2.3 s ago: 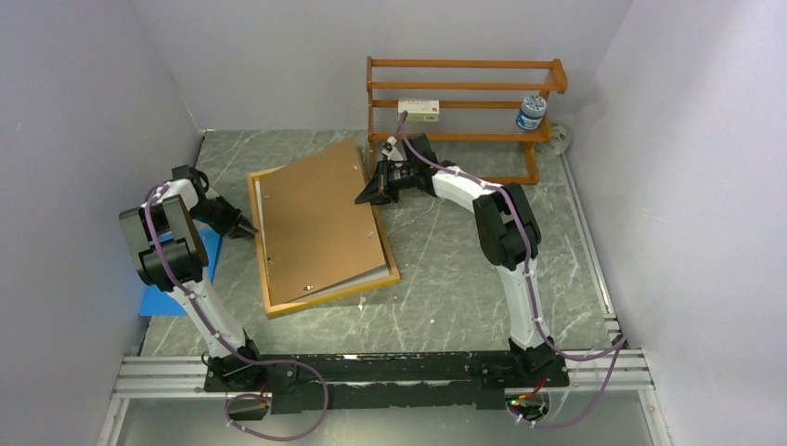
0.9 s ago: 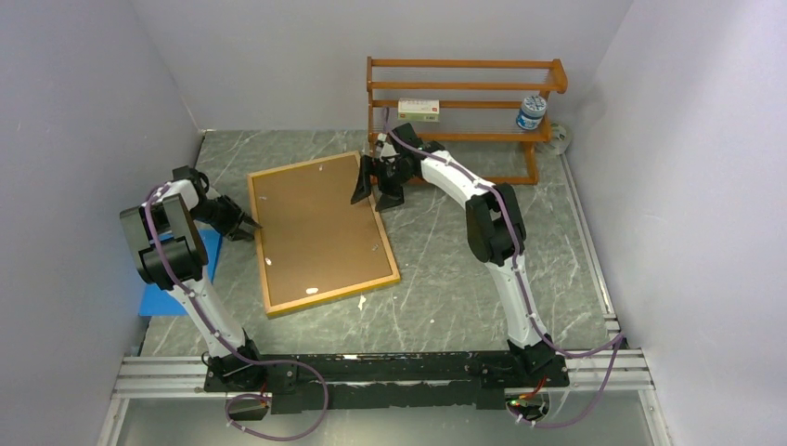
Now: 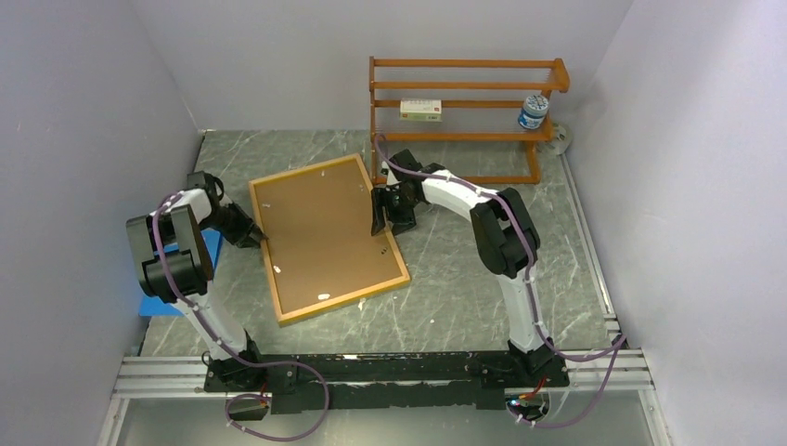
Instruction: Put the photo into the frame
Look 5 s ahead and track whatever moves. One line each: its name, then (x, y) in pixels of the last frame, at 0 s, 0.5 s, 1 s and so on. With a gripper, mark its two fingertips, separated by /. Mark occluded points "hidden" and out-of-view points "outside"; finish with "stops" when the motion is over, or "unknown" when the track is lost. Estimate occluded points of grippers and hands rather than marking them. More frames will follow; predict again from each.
wooden picture frame: (325, 234) (338, 256) stops
brown backing board: (325, 234) (338, 256) stops
robot's left gripper: (263, 244)/(268, 238) (275, 271)/(279, 267) stops
robot's right gripper: (372, 234)/(390, 234) (384, 261)/(409, 254) (401, 276)/(424, 269) (411, 271)/(424, 268) (403, 268)/(427, 262) (402, 273)/(422, 268) (410, 271)/(419, 268) (411, 270)/(421, 267) (386, 246)/(409, 241) (370, 213)/(397, 206) (376, 208)/(396, 201)

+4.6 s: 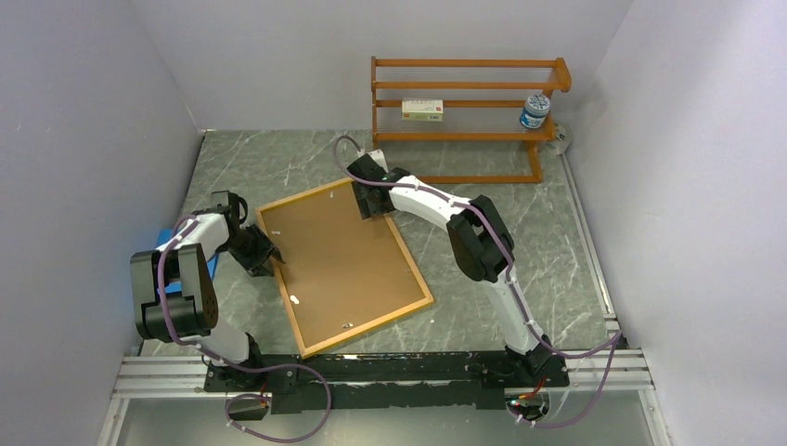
robot's left gripper: (273, 273)/(283, 262) (274, 273)/(282, 264) (274, 273)/(282, 265) (274, 274)/(283, 265) (274, 274)/(283, 266) (270, 271)/(281, 260) (272, 282)/(279, 275) stops
robot's right gripper: (374, 212)/(399, 205) (374, 206)/(395, 200) (373, 205)/(389, 200) (379, 203)/(384, 201) (377, 203)/(387, 201) (373, 209)/(391, 208) (331, 256)/(337, 255) (306, 294)/(308, 293) (293, 298)/(295, 297) stops

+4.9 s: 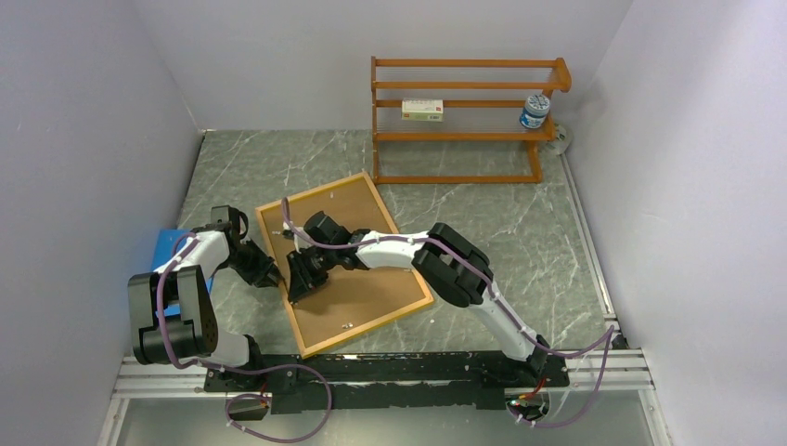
robot's left gripper: (279, 283)/(282, 279) (254, 259)/(270, 241) (253, 233)/(268, 216) (263, 247)/(281, 232) (268, 245)/(272, 241) (266, 246)/(278, 237) (267, 245)/(275, 239) (264, 237)/(272, 232) stops
robot's right gripper: (290, 301)/(293, 299) (308, 263)/(315, 261) (320, 236)/(328, 235) (345, 223)/(356, 222) (393, 209)/(409, 209) (400, 221)/(416, 220) (400, 226)/(416, 225) stops

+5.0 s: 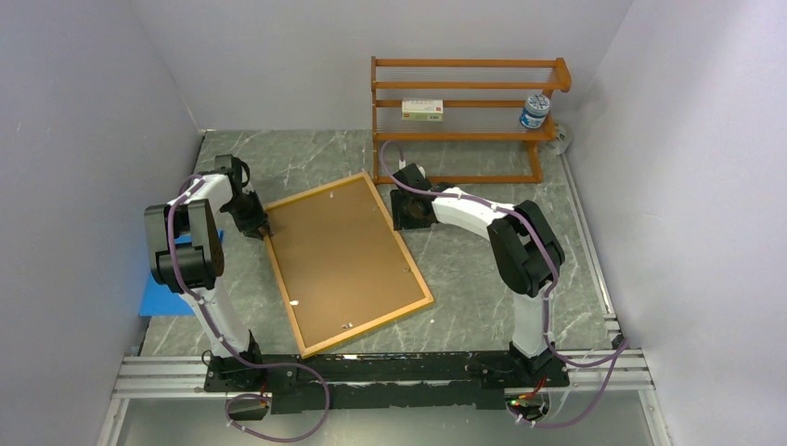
robot's left gripper: (266, 237)/(271, 234) (258, 233)/(280, 220) (257, 216)/(276, 203) (263, 197)/(279, 186) (262, 198)/(279, 187) (252, 177)/(273, 165) (285, 179)/(300, 168) (288, 181)/(302, 170) (286, 181)/(301, 170) (273, 182)/(292, 170) (265, 232)/(282, 219)
robot's right gripper: (398, 228)/(413, 226) (382, 207)/(399, 205) (362, 195)/(377, 193) (336, 194)/(348, 194) (332, 188)/(342, 188) (332, 189)/(338, 190) (330, 186)/(336, 186) (328, 182)/(335, 183) (326, 183)/(339, 183) (330, 166)/(346, 165) (321, 252)/(333, 247)

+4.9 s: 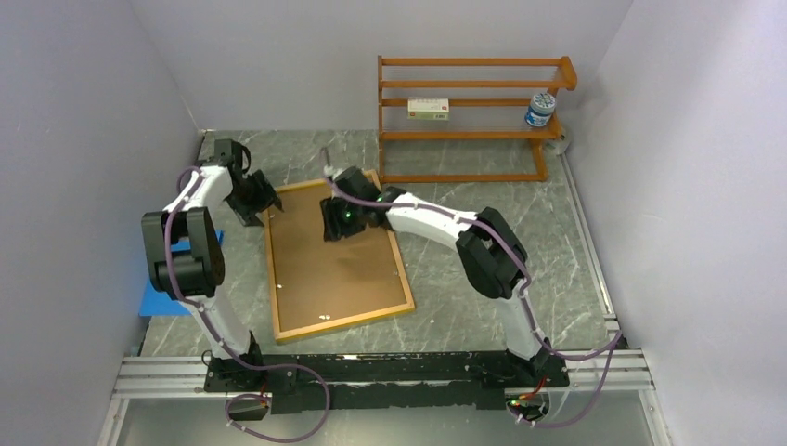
robot's left gripper: (264, 224)/(282, 210) (263, 255)/(278, 244) (259, 266)/(271, 258) (265, 264)/(272, 259) stops
robot's right gripper: (325, 239)/(337, 234) (317, 302)/(325, 294) (315, 315)/(322, 308) (317, 322)/(323, 315) (318, 323)/(323, 317) (316, 323)/(322, 316) (314, 324)/(320, 317) (316, 325)/(321, 318) (319, 327)/(324, 320) (322, 328)/(326, 321) (327, 329)/(330, 323)

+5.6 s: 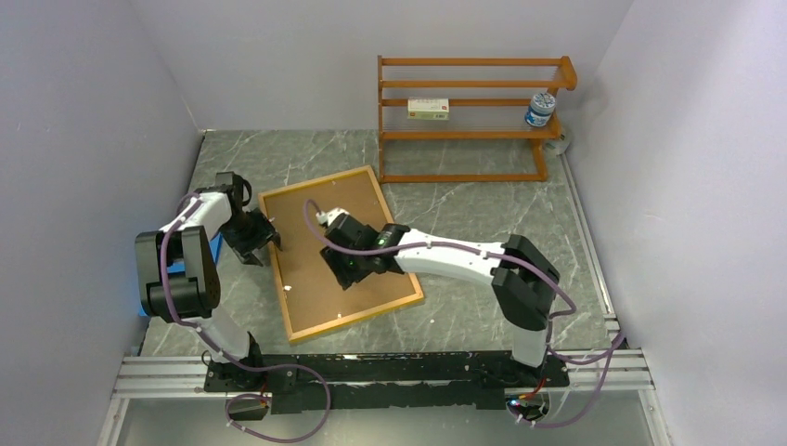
wooden picture frame: (336, 250) (336, 250) (336, 250) (336, 250) (336, 250) (336, 250) (336, 250) (336, 250) (350, 254) (358, 259) (355, 259)
brown backing board: (336, 250) (336, 250) (336, 250) (336, 250) (336, 250) (336, 250) (336, 250) (336, 250) (350, 254) (358, 259) (355, 259)
robot's left gripper: (262, 264)/(280, 250) (264, 270)/(284, 253) (276, 273)/(283, 267) (282, 279)/(283, 278) (242, 265)/(252, 256) (199, 284)/(216, 262) (195, 290)/(213, 267) (195, 286)/(213, 262) (192, 279)/(211, 255) (195, 275)/(214, 252) (202, 276)/(222, 253)
robot's right gripper: (341, 280)/(357, 269) (396, 240)/(421, 238) (399, 246)/(421, 244) (388, 249)/(405, 245) (310, 265)/(328, 256) (282, 281)/(300, 270) (279, 290)/(289, 280) (279, 289)/(285, 283) (307, 305)/(312, 299) (327, 326)/(334, 312) (317, 312)/(321, 307)

